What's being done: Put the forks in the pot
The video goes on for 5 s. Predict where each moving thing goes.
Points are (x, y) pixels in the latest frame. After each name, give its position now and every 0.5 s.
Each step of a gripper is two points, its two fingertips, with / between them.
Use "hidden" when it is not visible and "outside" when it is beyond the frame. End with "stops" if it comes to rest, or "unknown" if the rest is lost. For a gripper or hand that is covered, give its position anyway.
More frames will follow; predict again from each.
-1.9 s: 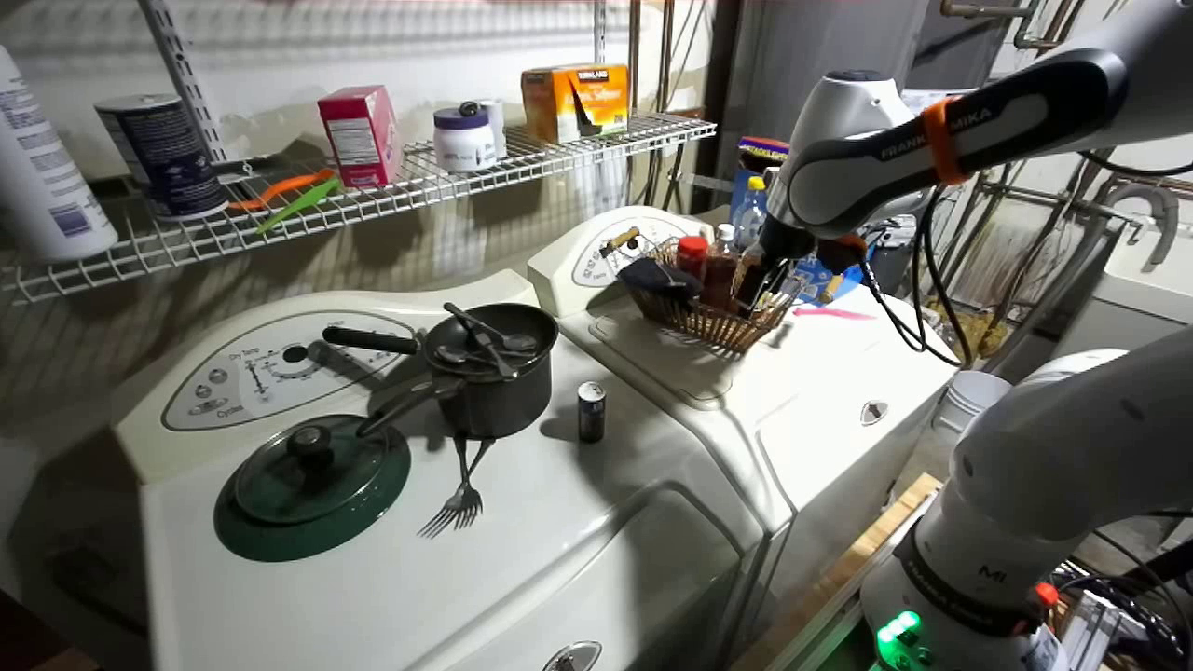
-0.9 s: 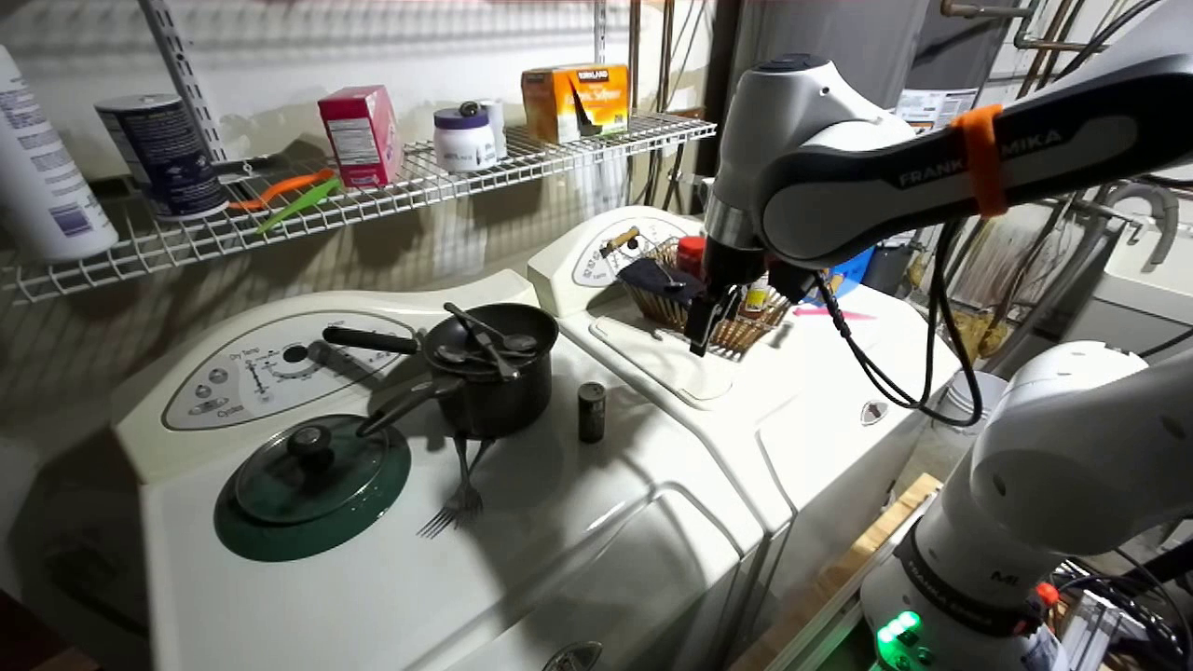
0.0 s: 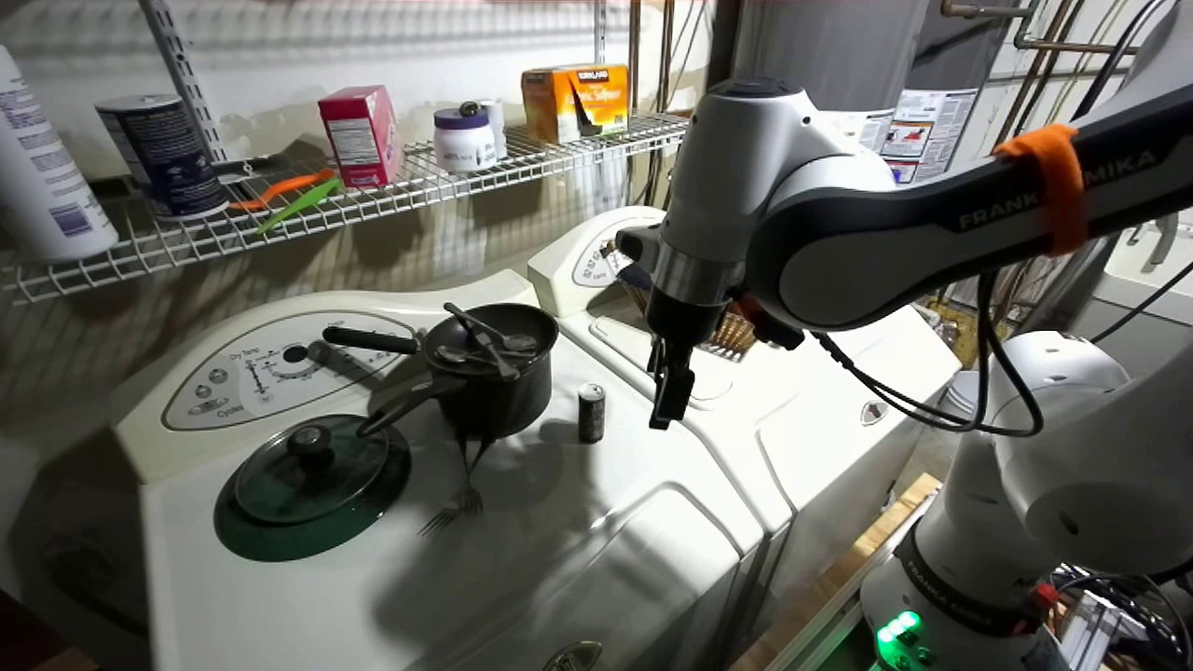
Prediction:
gripper: (655, 370)/(656, 421) (642, 387)/(648, 440) (615, 406)/(637, 465) (569, 436)/(612, 496) (513, 461)/(572, 510) (483, 469)/(546, 510) (469, 495)/(539, 528) (443, 500)/(519, 511) (437, 492)/(509, 491) (429, 483)/(498, 478) (438, 477)/(503, 473)

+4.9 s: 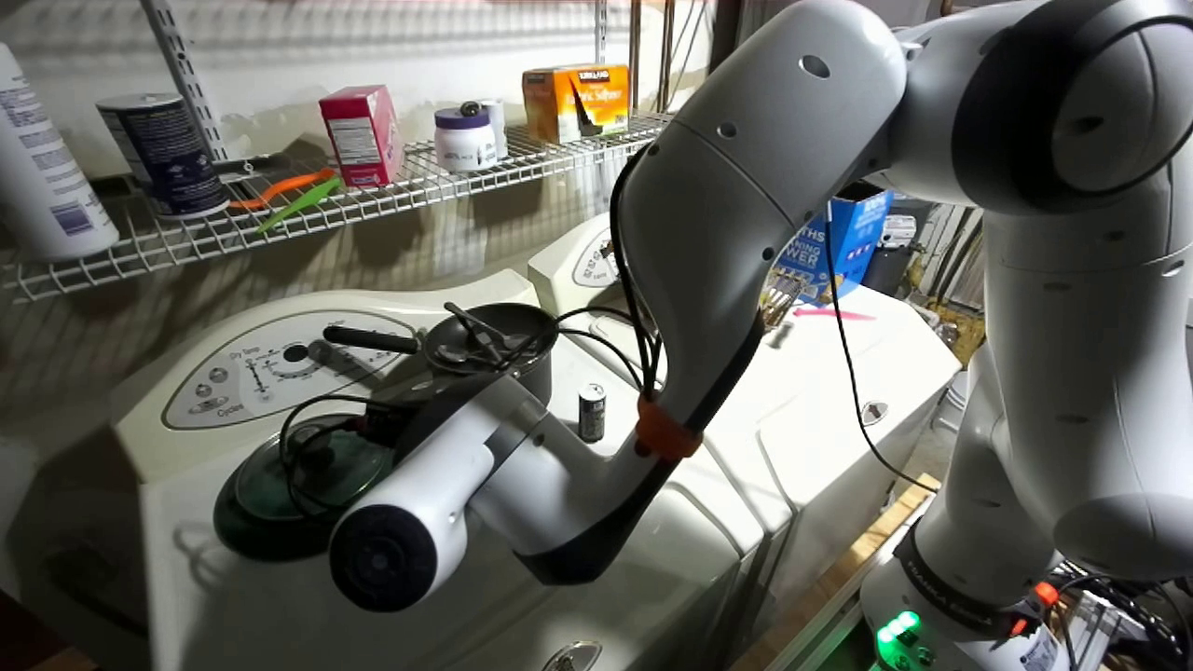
gripper: (435, 476)/(501, 472) (436, 478)/(499, 473) (446, 479)/(489, 475) (459, 477)/(468, 476) (458, 480)/(463, 480) (465, 495)/(470, 495) (459, 499)/(464, 500) (478, 468)/(483, 470) (489, 434)/(494, 436) (501, 371)/(505, 375) (504, 313)/(508, 317)

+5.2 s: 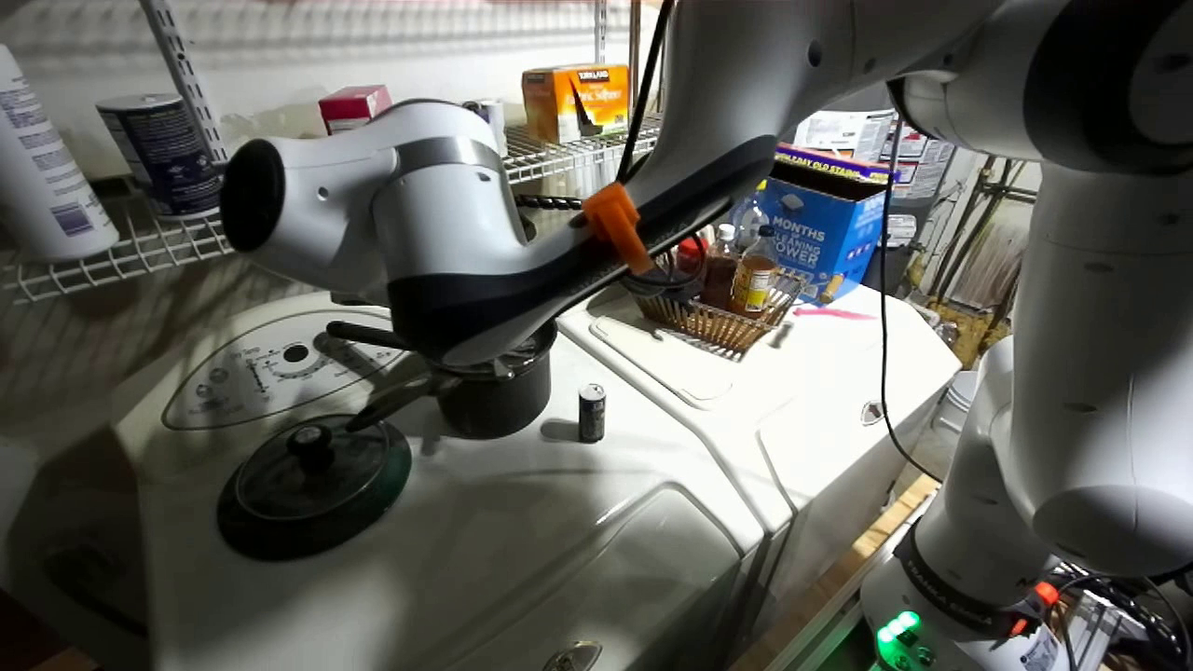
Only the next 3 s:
gripper: (502, 298)/(505, 301) (490, 298)/(493, 301) (484, 318)/(487, 321) (469, 314)/(487, 336) (440, 290)/(479, 333) (465, 326)/(512, 370) (440, 412)/(501, 493)

